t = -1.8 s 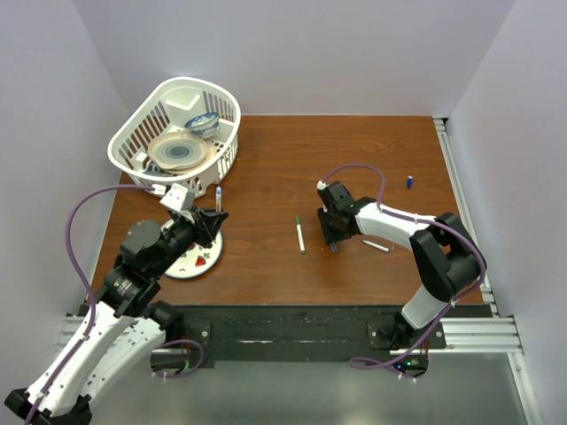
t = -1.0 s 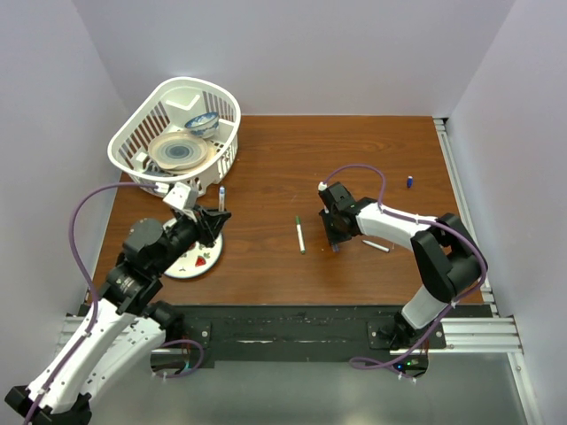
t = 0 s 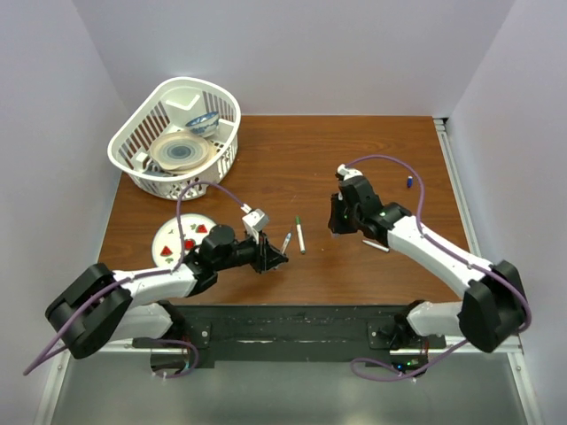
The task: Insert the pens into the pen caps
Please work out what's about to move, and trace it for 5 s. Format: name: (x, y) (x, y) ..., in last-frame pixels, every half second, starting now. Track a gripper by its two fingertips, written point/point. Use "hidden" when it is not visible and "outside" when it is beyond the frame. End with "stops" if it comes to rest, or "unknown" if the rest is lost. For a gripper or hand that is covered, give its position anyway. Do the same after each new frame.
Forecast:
purple and white pen: (283, 251) (286, 251) (289, 250) (291, 249) (292, 248) (293, 247) (293, 243) (291, 239) (288, 242) (288, 244) (291, 247)
translucent purple pen cap: (335, 231) (319, 221) (311, 217) (305, 217) (301, 221) (300, 227) (300, 223) (297, 217) (294, 221) (294, 226) (298, 229)
robot's left gripper: (286, 256)/(287, 257) (291, 256)/(292, 257) (295, 253)/(295, 255) (296, 254)/(297, 255) (297, 253)/(297, 255) (299, 252)/(300, 253) (301, 252)/(301, 254) (295, 246)/(296, 248) (294, 250)/(294, 251) (295, 251)/(295, 253) (297, 255)/(298, 256)
robot's right gripper: (331, 224)/(334, 224) (318, 212)/(320, 213) (310, 208)/(311, 208) (307, 206)/(309, 206) (300, 214)/(301, 213) (301, 219)/(302, 218) (303, 223)/(305, 221) (305, 220)/(314, 212) (292, 217)/(302, 208) (288, 216)/(290, 214) (292, 224)/(294, 223)

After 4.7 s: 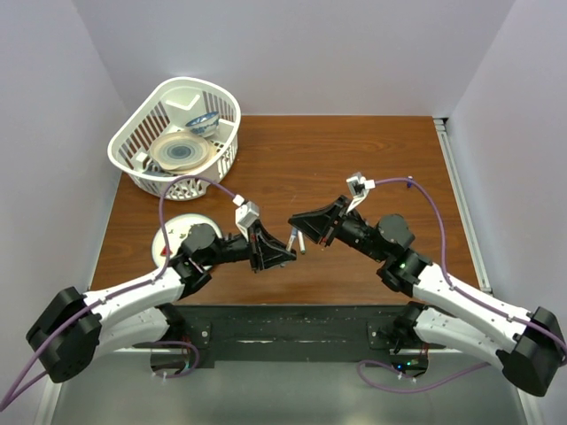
purple and white pen: (289, 245) (293, 248) (298, 250) (296, 250) (292, 246) (290, 247) (281, 201) (268, 159) (275, 199) (274, 239) (277, 243)
translucent purple pen cap: (294, 228) (300, 230) (302, 232) (303, 233) (300, 231) (292, 229) (283, 178) (266, 136) (276, 175) (274, 219) (277, 223)
robot's left gripper: (295, 252)/(296, 254) (299, 253)/(299, 254) (304, 254)/(305, 255) (304, 253)/(304, 255) (297, 248)/(297, 249) (297, 248)/(298, 249) (294, 249)/(295, 250) (272, 145)/(274, 147) (279, 186)/(281, 187) (277, 243)/(279, 243) (279, 247)/(282, 247)
robot's right gripper: (289, 219)/(291, 218) (292, 223)/(293, 222) (294, 226)/(295, 225) (296, 228)/(298, 227) (293, 228)/(295, 227) (288, 225)/(290, 225) (287, 231)/(290, 230) (290, 315)/(290, 315) (293, 278)/(305, 270) (308, 273)/(334, 262) (316, 274)/(344, 265)

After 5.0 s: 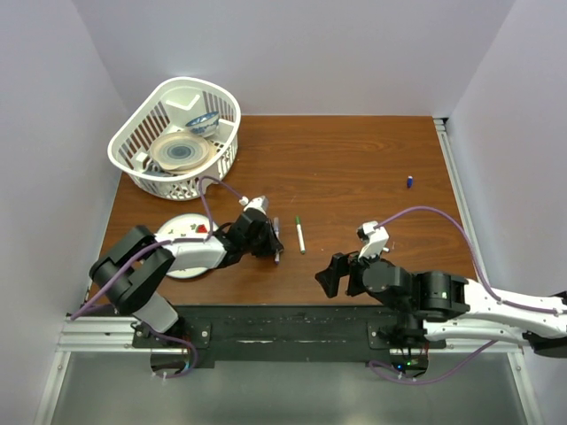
short white pen: (376, 245) hidden (376, 245) (376, 245) (382, 253) (383, 259) (382, 265) (381, 270) (372, 255) (343, 223) (330, 230)
robot's left gripper: (279, 247)/(282, 247) (265, 228)/(283, 227) (230, 220)/(259, 225) (220, 220)/(250, 225) (216, 220)/(247, 224) (216, 220)/(246, 224) (213, 218)/(243, 222) (212, 218)/(242, 222) (214, 218)/(243, 223) (215, 218)/(245, 223) (220, 218)/(247, 229)
robot's right gripper: (316, 274)/(344, 265) (326, 242)/(359, 241) (342, 233)/(371, 228) (363, 236)/(379, 233) (364, 239)/(375, 238) (372, 223)/(391, 234) (385, 251)/(395, 272) (382, 259)/(387, 278) (383, 264)/(384, 267) (344, 220)/(344, 220) (325, 229)/(325, 229)

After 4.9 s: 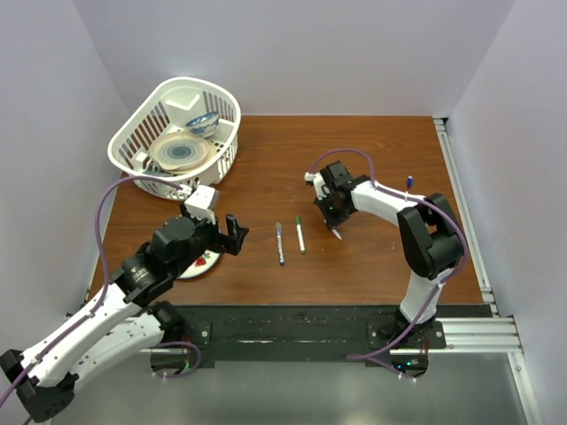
short white pen: (332, 228) (313, 243) (310, 261) (307, 268) (307, 267) (307, 267) (307, 267) (307, 267) hidden (302, 245) (306, 244)
robot's left gripper: (218, 218)/(247, 228) (227, 217)/(250, 234) (218, 212)/(243, 229) (211, 213)/(237, 230) (198, 205)/(229, 223) (241, 209)/(261, 232) (285, 245)/(287, 269) (306, 249)/(304, 265) (309, 262)/(308, 273) (306, 265)/(306, 265) (309, 240)/(309, 240)
robot's right gripper: (330, 227)/(330, 227) (310, 240)/(310, 240) (312, 256)/(312, 256) (302, 269)/(303, 265) (301, 272)/(304, 259) (321, 209)/(340, 201) (354, 177)/(382, 182) (379, 177)/(402, 184) (388, 179)/(411, 187) (369, 188)/(392, 194) (322, 219)/(339, 218)

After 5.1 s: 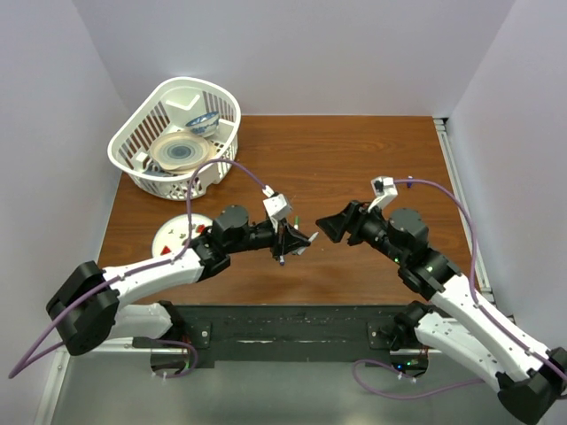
short white pen: (307, 243) (307, 241) (307, 242) (303, 239) (289, 228) (279, 232) (273, 243) (272, 243) (278, 252) (288, 258) (296, 256)
blue pen cap: (409, 182) (409, 182) (409, 182) (409, 182) hidden hidden (409, 182) (409, 182) (358, 190) (323, 205) (305, 216)
robot's left gripper: (309, 241)/(309, 241) (310, 236)/(310, 236) (311, 236)/(313, 240) (313, 240)/(315, 244) (301, 231)/(301, 231) (282, 233)/(282, 233) (276, 242)/(276, 242) (276, 241)/(276, 241) (281, 246)/(281, 246) (291, 255)/(291, 255) (300, 254)/(300, 254)
robot's right gripper: (318, 220)/(333, 218) (313, 224)/(318, 223) (313, 225)/(313, 225) (312, 226)/(312, 226) (315, 208)/(330, 207) (389, 160)/(409, 167) (404, 172)/(420, 175) (408, 178)/(412, 179) (375, 188)/(375, 188) (318, 199)/(318, 199) (307, 210)/(307, 210)

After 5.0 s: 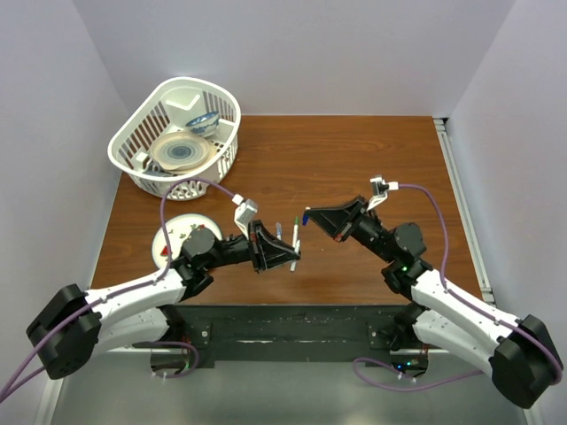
short white pen: (296, 256) (298, 255) (298, 253) (299, 252) (298, 253) (298, 256) (298, 257) (298, 255) (295, 255) (290, 257) (283, 218)
blue pen cap: (306, 216) (301, 223) (303, 226) (303, 228) (303, 231) (305, 236) (304, 238) (303, 237) (299, 239) (295, 242) (281, 201)
robot's left gripper: (299, 254)/(299, 254) (302, 253)/(302, 253) (302, 252)/(302, 252) (302, 251)/(302, 251) (302, 251)/(302, 251) (301, 252)/(301, 252) (302, 253)/(302, 253) (301, 252)/(301, 252) (298, 251)/(298, 251) (292, 254)/(292, 254) (286, 216)/(286, 216)
robot's right gripper: (307, 210)/(307, 210) (302, 217)/(302, 217) (304, 221)/(304, 221) (303, 222)/(303, 222) (303, 226)/(303, 226) (305, 232)/(305, 232) (303, 236)/(303, 236) (300, 239)/(300, 239) (298, 240)/(298, 240) (292, 243)/(292, 243) (282, 228)/(294, 223)

